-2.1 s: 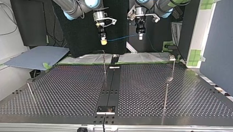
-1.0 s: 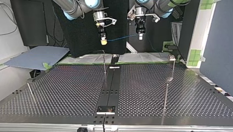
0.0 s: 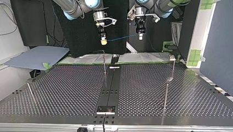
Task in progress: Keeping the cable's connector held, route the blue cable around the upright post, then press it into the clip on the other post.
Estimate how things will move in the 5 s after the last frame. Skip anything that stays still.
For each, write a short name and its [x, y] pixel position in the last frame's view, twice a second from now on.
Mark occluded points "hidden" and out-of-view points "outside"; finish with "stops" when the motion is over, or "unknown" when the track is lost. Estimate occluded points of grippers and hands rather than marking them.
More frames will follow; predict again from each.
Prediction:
blue cable with connector: [138, 36] [138, 36] [138, 36] [138, 35] [139, 35] [139, 35] [139, 35] [139, 37] [140, 41] [144, 49] [149, 56]
robot's left gripper: [140, 38] [140, 38] [140, 38] [140, 38] [140, 37] [140, 37] [140, 37] [140, 39] [141, 44] [147, 52] [158, 61]
robot's right gripper: [104, 42] [104, 42] [104, 42] [104, 42] [106, 38] [106, 37] [106, 37] [104, 43] [106, 50] [108, 58] [110, 61]

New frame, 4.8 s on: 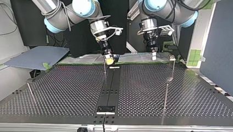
blue cable with connector: [146, 53] [152, 59] [156, 66] [160, 77] [162, 86] [163, 91] [161, 92] [159, 91] [157, 91] [154, 90] [153, 88]
robot's left gripper: [153, 58] [163, 65] [169, 72] [180, 83] [184, 97] [191, 106] [183, 102] [176, 97] [172, 96] [170, 94] [165, 91]
robot's right gripper: [110, 60] [111, 66] [112, 74] [111, 87] [115, 89] [112, 90] [111, 89] [111, 84] [114, 76] [113, 74] [113, 70]

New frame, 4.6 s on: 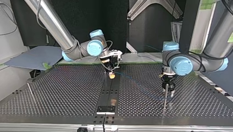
blue cable with connector: [154, 89] [152, 87] [151, 85] [150, 83] [149, 82] [149, 80] [148, 78] [147, 77] [146, 76] [145, 74] [145, 74]
robot's right gripper: [112, 74] [113, 69] [114, 62] [113, 56] [112, 53] [108, 47] [102, 43] [98, 43] [96, 45] [94, 44] [92, 51]

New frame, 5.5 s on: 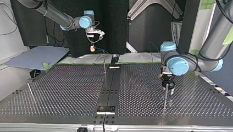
robot's left gripper: [168, 91] [170, 90] [173, 89] [172, 90] [170, 84] [173, 82] [172, 75] [172, 70] [180, 74] [182, 80] [182, 81]

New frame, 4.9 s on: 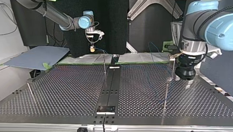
robot's left gripper: [183, 83] [179, 81] [176, 82] [177, 82] [173, 80] [165, 78] [151, 77] [140, 75] [141, 77] [145, 86] [149, 86]

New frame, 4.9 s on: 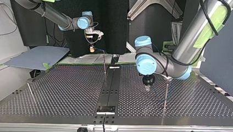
robot's left gripper: [149, 87] [150, 86] [149, 83] [149, 78] [147, 73] [140, 69] [135, 65] [127, 63] [120, 60] [116, 58] [113, 58]
robot's right gripper: [93, 49] [93, 49] [93, 49] [93, 49] [93, 49] [93, 49] [94, 49] [94, 49] [95, 49] [96, 49] [98, 49]

